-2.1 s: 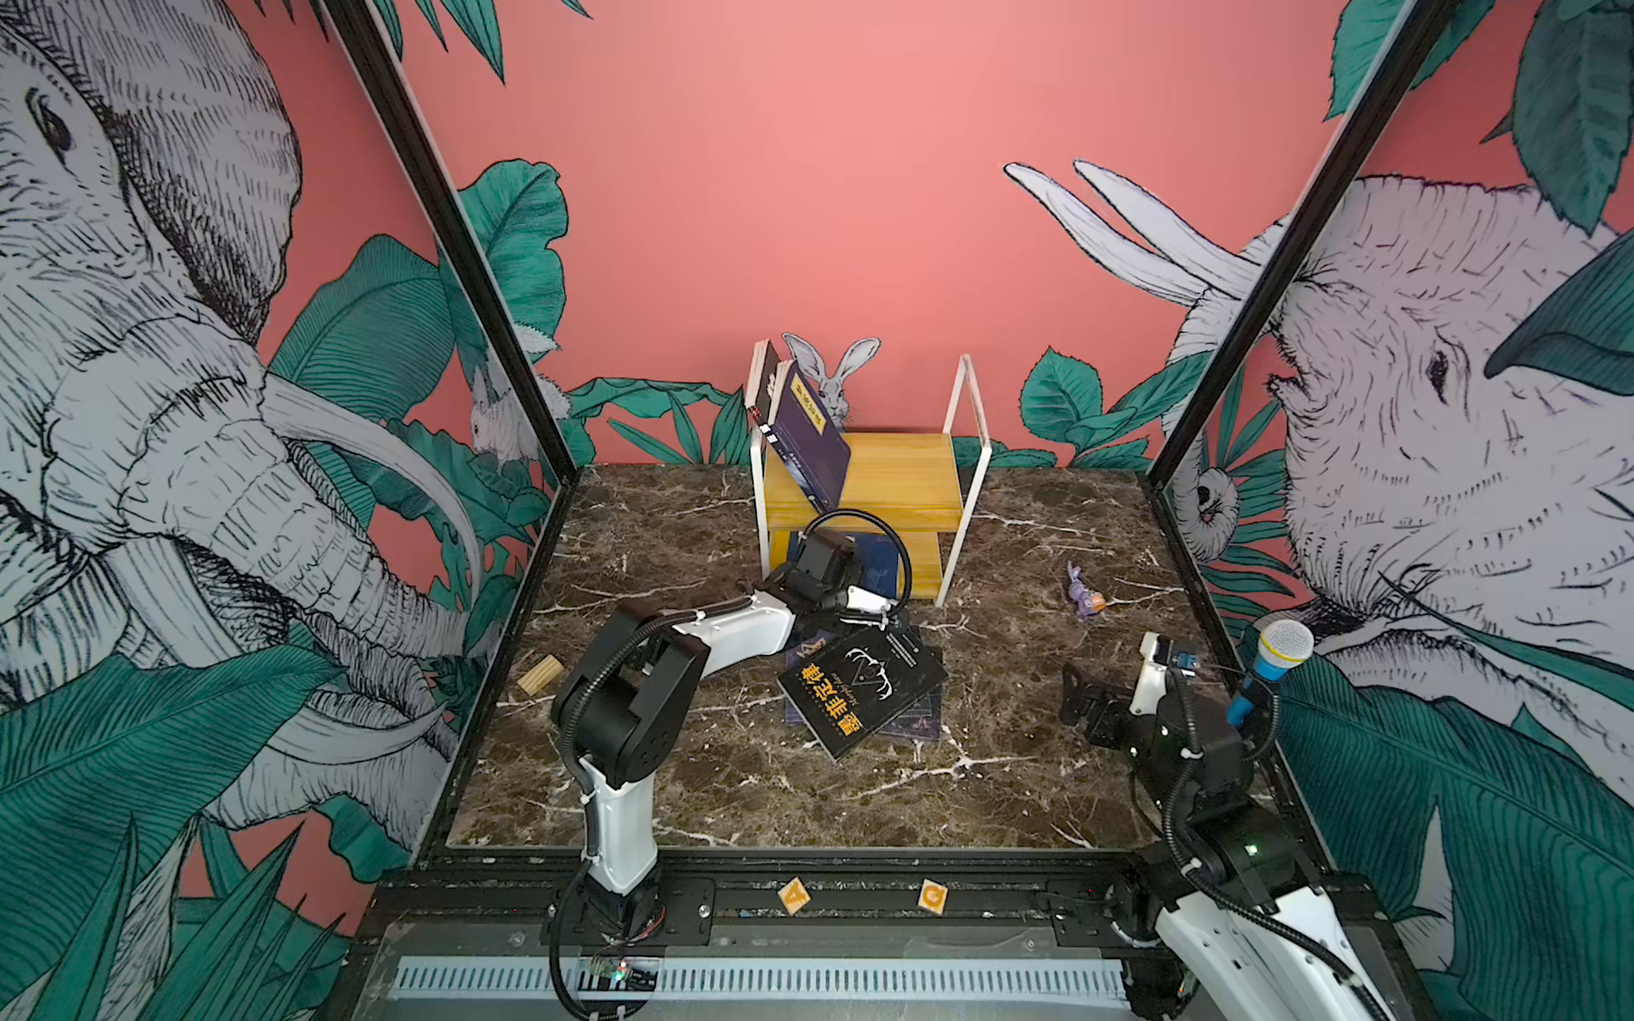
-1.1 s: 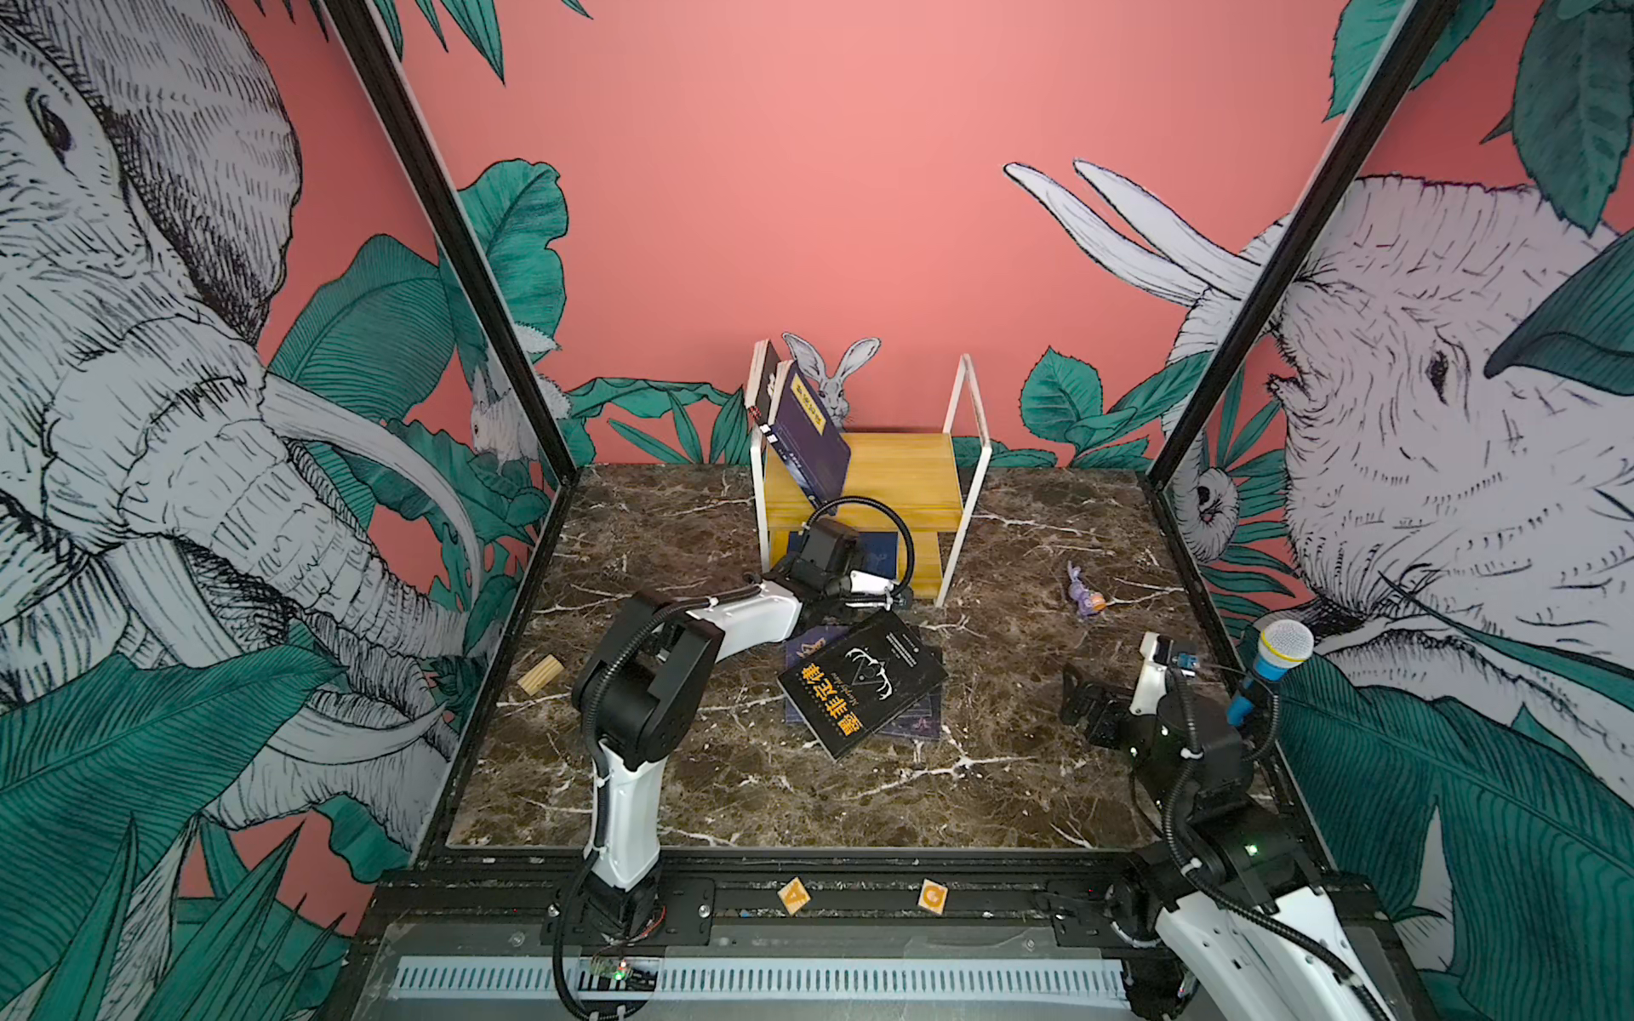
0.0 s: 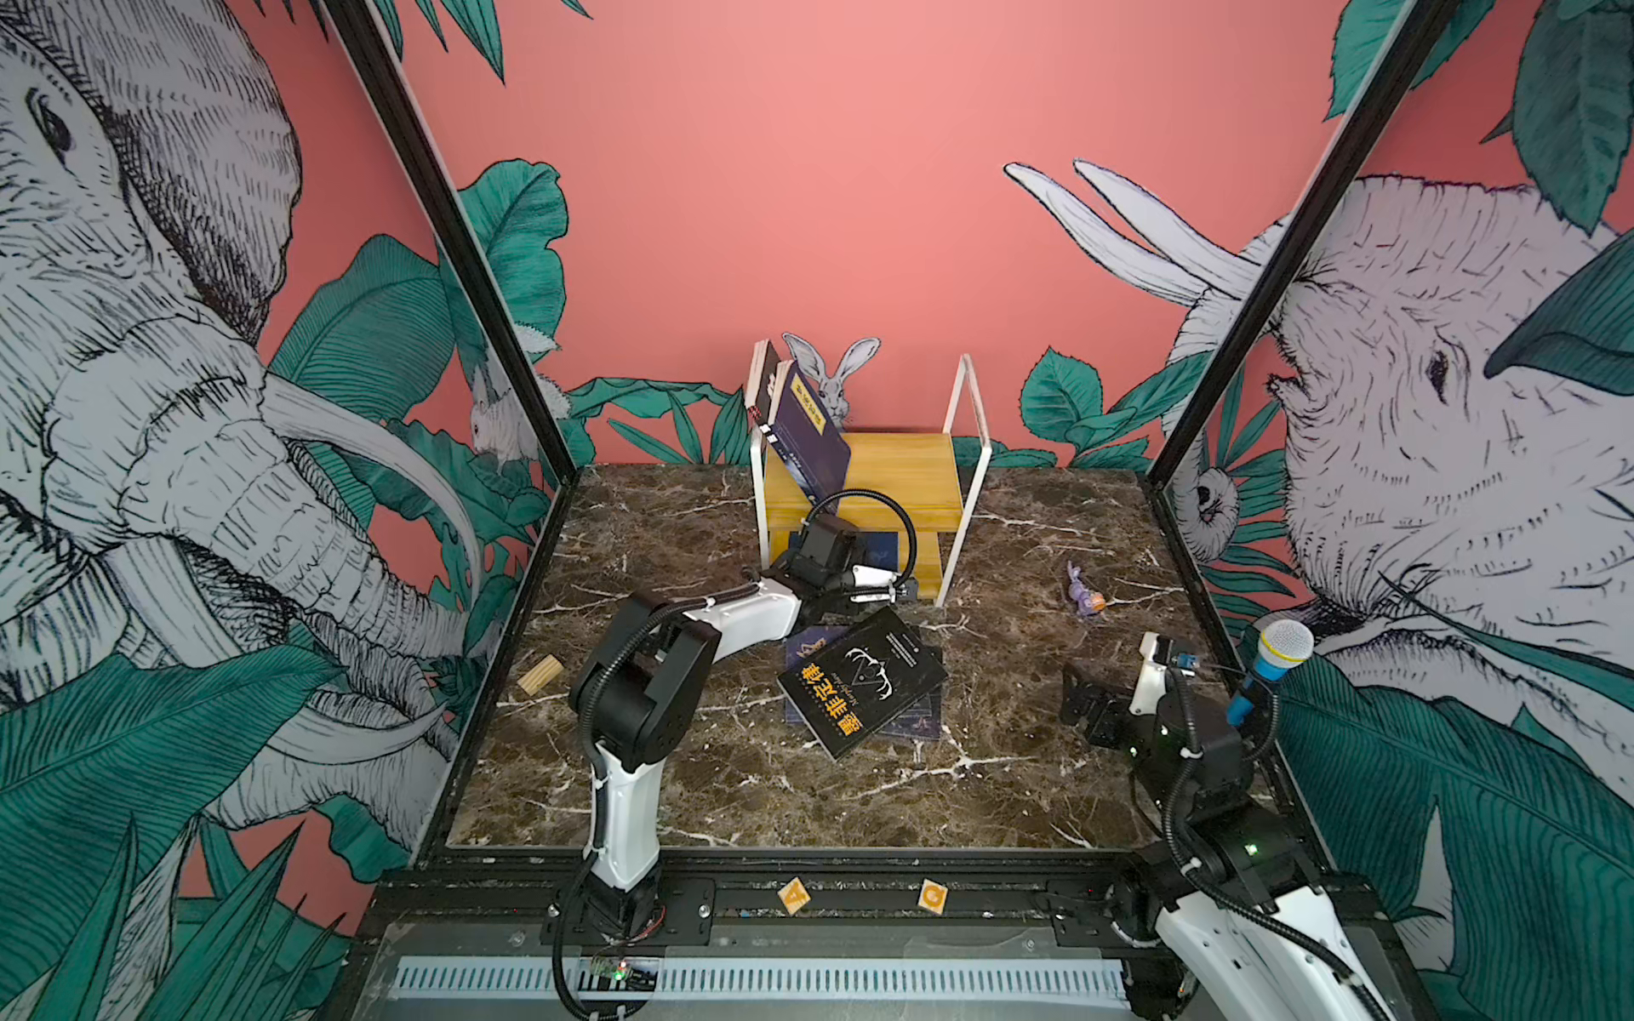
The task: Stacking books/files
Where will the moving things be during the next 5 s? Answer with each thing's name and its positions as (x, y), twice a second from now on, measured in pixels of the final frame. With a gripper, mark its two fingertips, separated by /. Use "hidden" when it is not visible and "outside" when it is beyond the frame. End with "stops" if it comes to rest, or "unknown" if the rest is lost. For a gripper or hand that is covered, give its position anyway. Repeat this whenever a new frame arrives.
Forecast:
black book with yellow title: (860, 682) (860, 682) (860, 682) (860, 682) (860, 682) (860, 684) (858, 684) (880, 674) (891, 666) (898, 659) (905, 652)
left gripper: (850, 587)/(850, 577) (850, 592)/(845, 579) (817, 638)/(807, 620) (745, 674)/(756, 653) (728, 664)/(743, 638) (730, 664)/(747, 638) (730, 664)/(748, 638) (734, 662)/(752, 638) (741, 655)/(758, 630) (748, 647)/(764, 620) (754, 640)/(770, 610)
right gripper: (1062, 707)/(1067, 666) (1047, 707)/(1044, 669) (991, 679)/(975, 653) (957, 659)/(940, 636) (945, 664)/(927, 643) (938, 670)/(925, 650) (931, 667)/(922, 651) (958, 672)/(952, 659) (968, 675)/(964, 662) stops

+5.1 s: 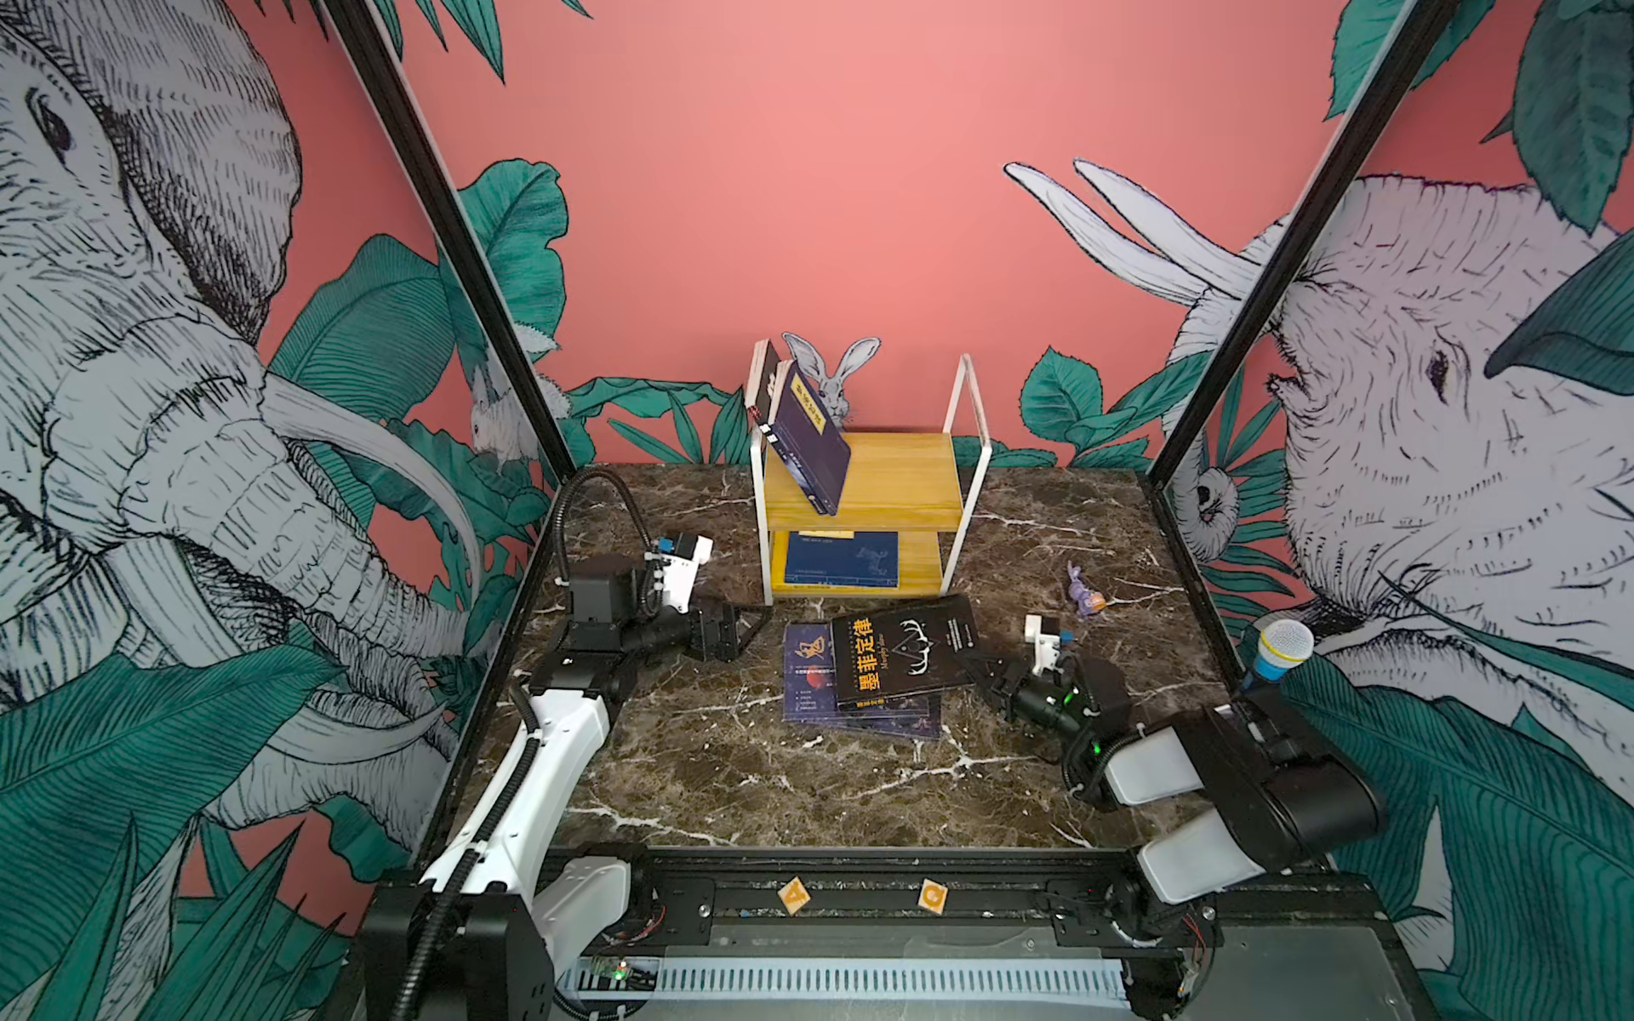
black book with yellow title: (906, 651) (912, 590) (917, 530) (917, 501) (914, 493) (914, 480) (878, 403) (835, 419) (848, 430) (835, 421) (835, 421)
left gripper: (756, 638)/(771, 607) (774, 583)/(787, 552) (792, 528)/(803, 497) (813, 501)/(819, 473) (825, 490)/(832, 462) (832, 470)/(842, 444) (807, 403)/(820, 375) (804, 416)/(812, 393) (826, 435)/(839, 420) stops
right gripper: (978, 679)/(975, 666) (983, 629)/(981, 614) (988, 579)/(986, 562) (988, 552)/(986, 534) (984, 547)/(985, 529) (985, 544)/(991, 526) (1067, 551)/(1067, 508) (968, 508)/(960, 467) (887, 497)/(895, 452) (877, 502)/(888, 465) (846, 543)/(863, 516)

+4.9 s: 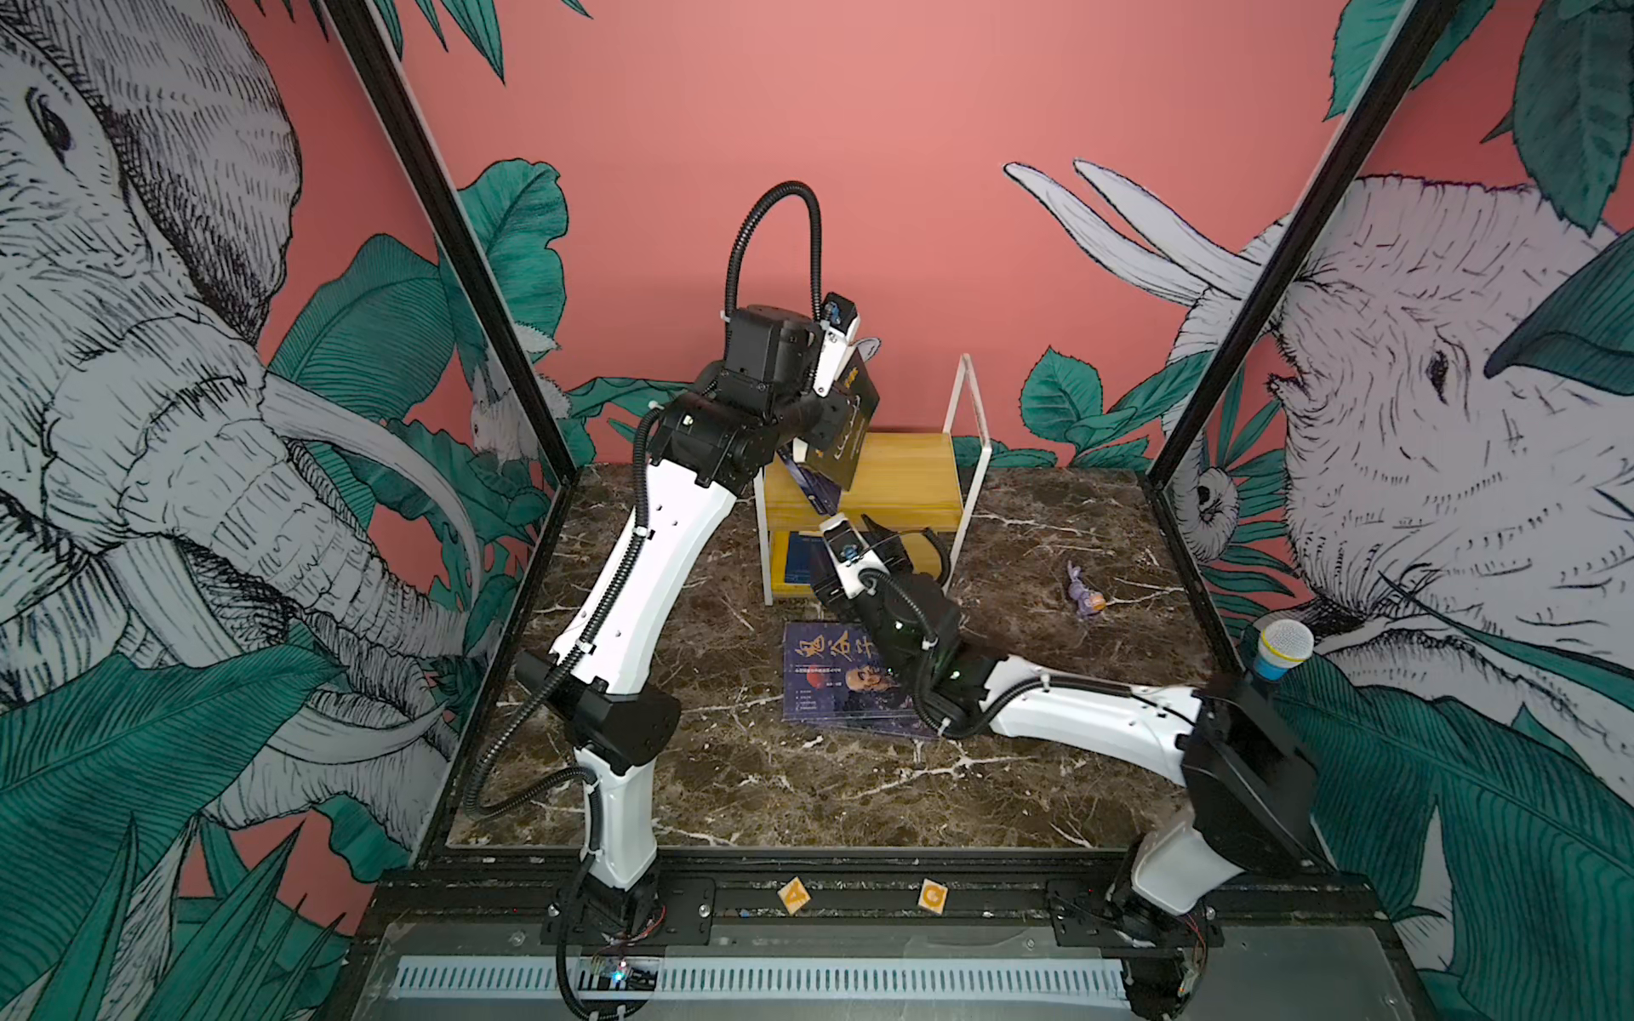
black book with yellow title: (835, 421) (839, 421) (844, 430) (849, 441) (852, 455) (860, 414) (887, 385) (872, 394) (855, 406) (847, 410) (830, 415)
left gripper: (820, 426)/(832, 411) (815, 424)/(828, 407) (815, 429)/(829, 412) (817, 435)/(832, 419) (811, 431)/(829, 406) (733, 457)/(743, 418) (684, 529)/(695, 493) (672, 572)/(679, 539) (670, 587)/(673, 553) stops
right gripper: (850, 546)/(866, 518) (818, 519)/(844, 501) (813, 503)/(839, 490) (814, 491)/(838, 480) (820, 495)/(839, 485) (841, 472)/(859, 467) (874, 451)/(892, 450) (861, 454)/(879, 454) (845, 461)/(863, 461) (840, 464)/(858, 464) (827, 473)/(846, 471)

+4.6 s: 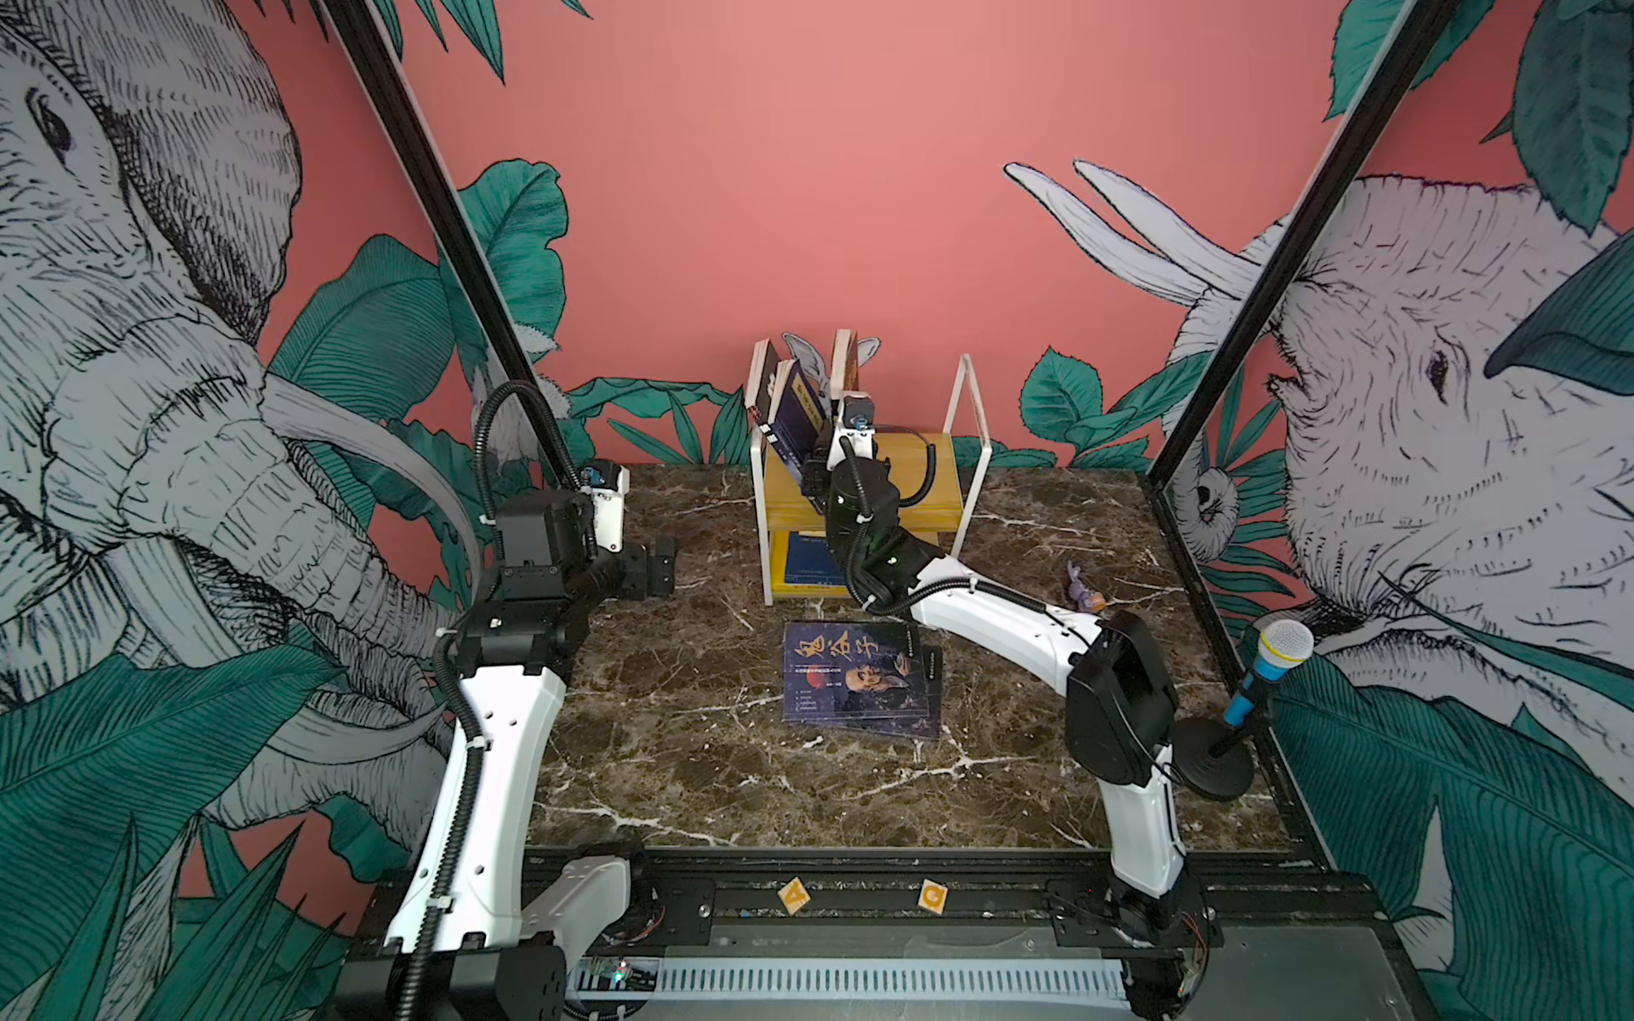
black book with yellow title: (842, 411) (825, 416) (809, 419) stops
left gripper: (671, 587)/(674, 549) (670, 585)/(674, 547) (666, 585)/(671, 544) (666, 585)/(671, 544) (670, 586)/(675, 546) (692, 594)/(710, 554) (703, 589)/(730, 549) stops
right gripper: (837, 465)/(855, 465) (824, 477)/(843, 473) (807, 493)/(827, 485) (817, 501)/(839, 489) (838, 486)/(844, 462) (856, 476)/(857, 451) (859, 480)/(861, 456) (851, 482)/(854, 459) stops

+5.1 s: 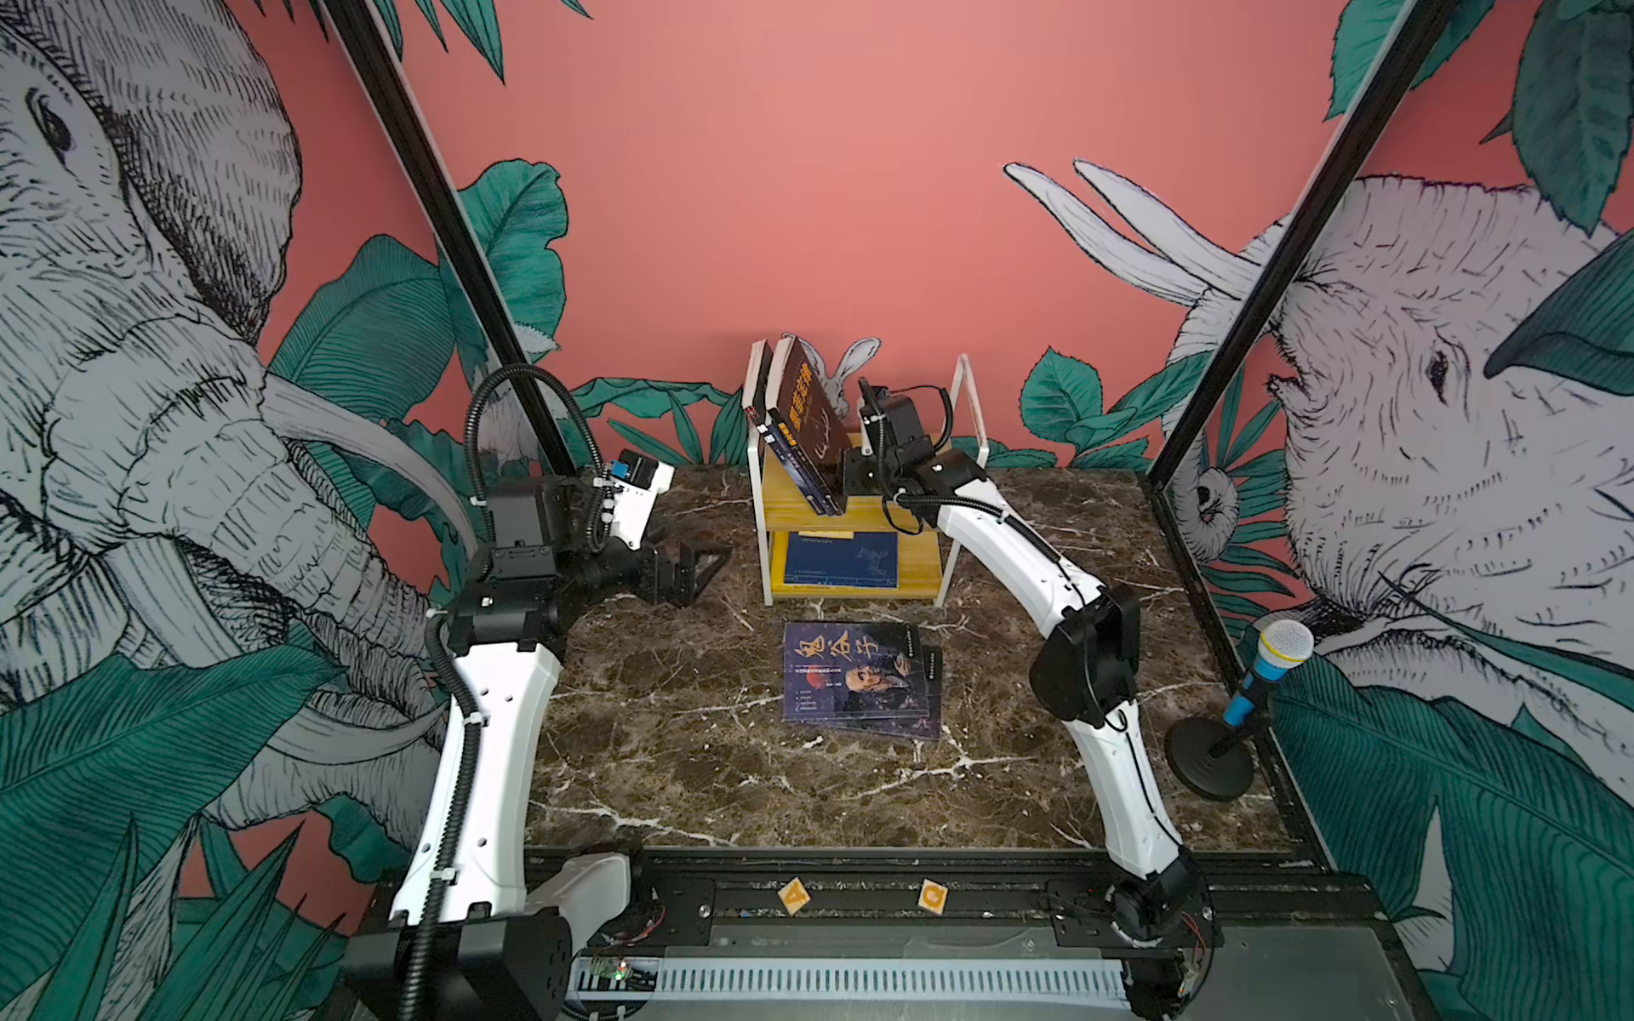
left gripper: (705, 590)/(730, 549) (707, 600)/(733, 562) (720, 625)/(743, 589) (755, 663)/(771, 637) (784, 715)/(794, 694) (796, 750)/(805, 728) (808, 755)/(817, 732) (824, 758)/(830, 733) (829, 758)/(832, 728) (832, 750)/(832, 719) (834, 740)/(832, 709)
right gripper: (842, 477)/(845, 454) (858, 490)/(860, 462) (907, 560)/(908, 521) (941, 653)/(935, 615) (938, 680)/(936, 646) (924, 670)/(926, 639) (910, 670)/(910, 643) (898, 671)/(899, 646) (890, 671)/(892, 648) stops

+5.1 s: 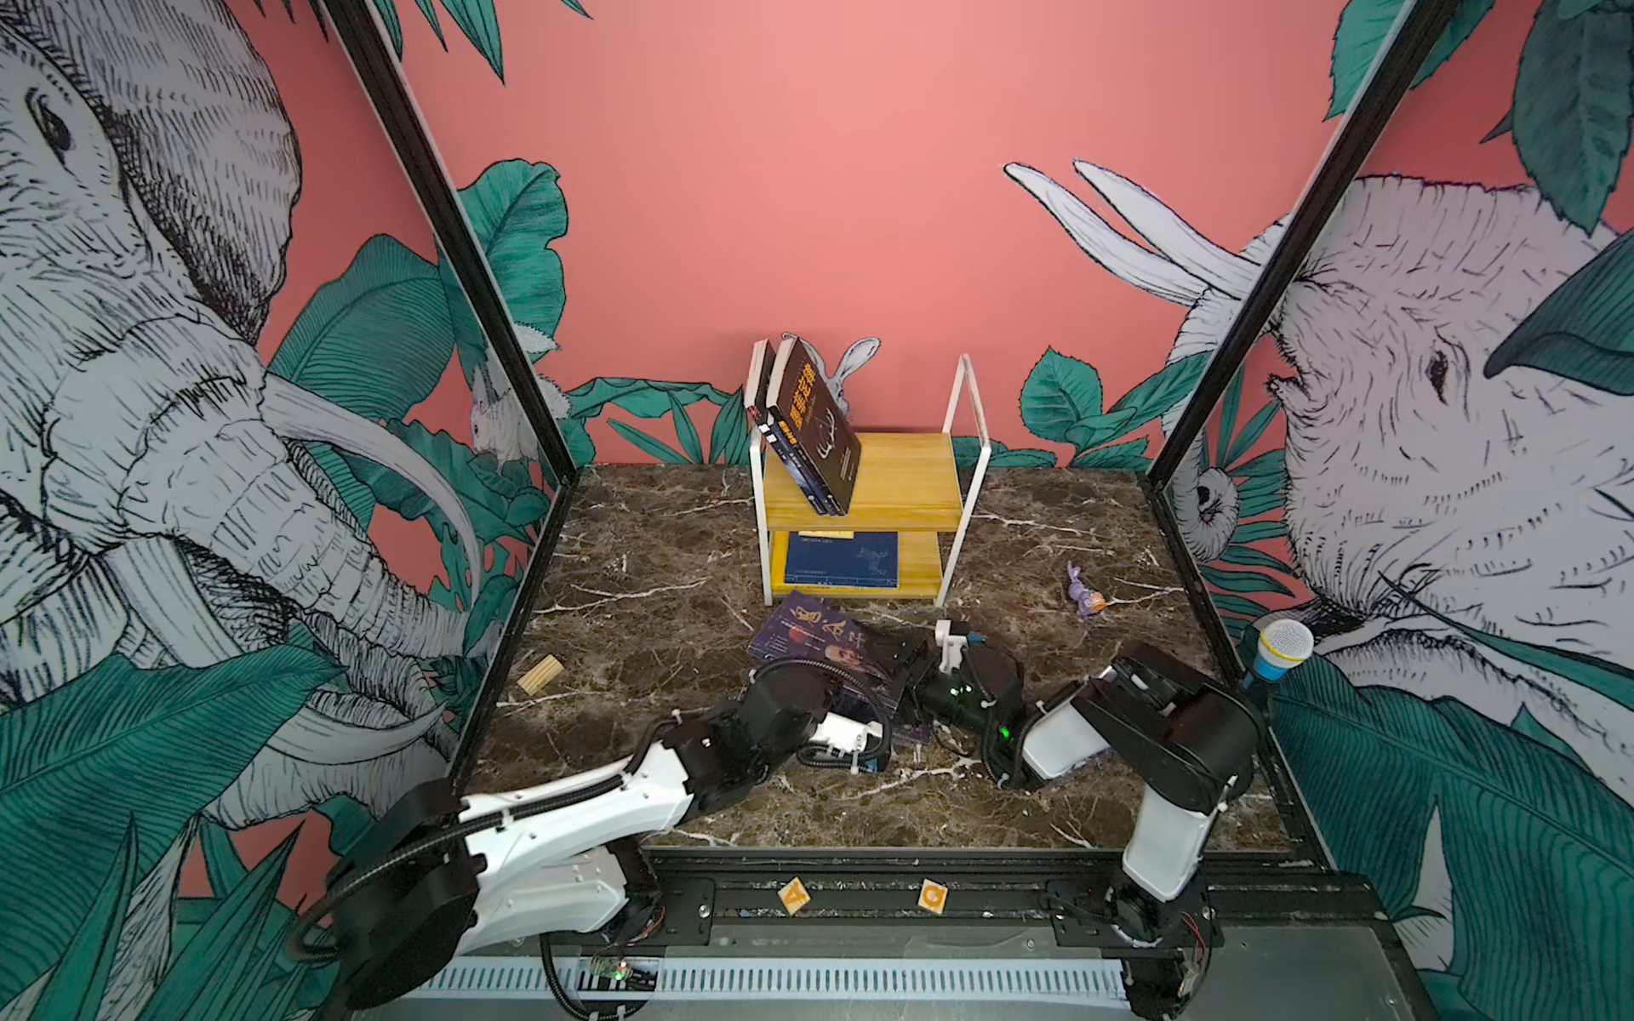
purple portrait book: (827, 656) (834, 642) (841, 626) (847, 601) (855, 584) (868, 580) (877, 577) (872, 575) (866, 574) stops
left gripper: (835, 738)/(832, 707) (833, 716)/(835, 686) (832, 694)/(838, 664) (831, 665)/(839, 641) (835, 643)/(842, 620) (847, 633)/(852, 611) (855, 628)/(860, 607) (858, 629)/(847, 607) (862, 629)/(837, 604) (863, 628)/(835, 602) (875, 618)/(848, 597)
right gripper: (883, 664)/(883, 643) (890, 657)/(890, 638) (898, 646)/(898, 628) (904, 619)/(905, 601) (905, 604)/(907, 586) (910, 618)/(914, 596) (921, 644)/(931, 618) (929, 644)/(939, 616) (914, 626)/(921, 601) (898, 611)/(906, 588) (934, 611)/(934, 581)

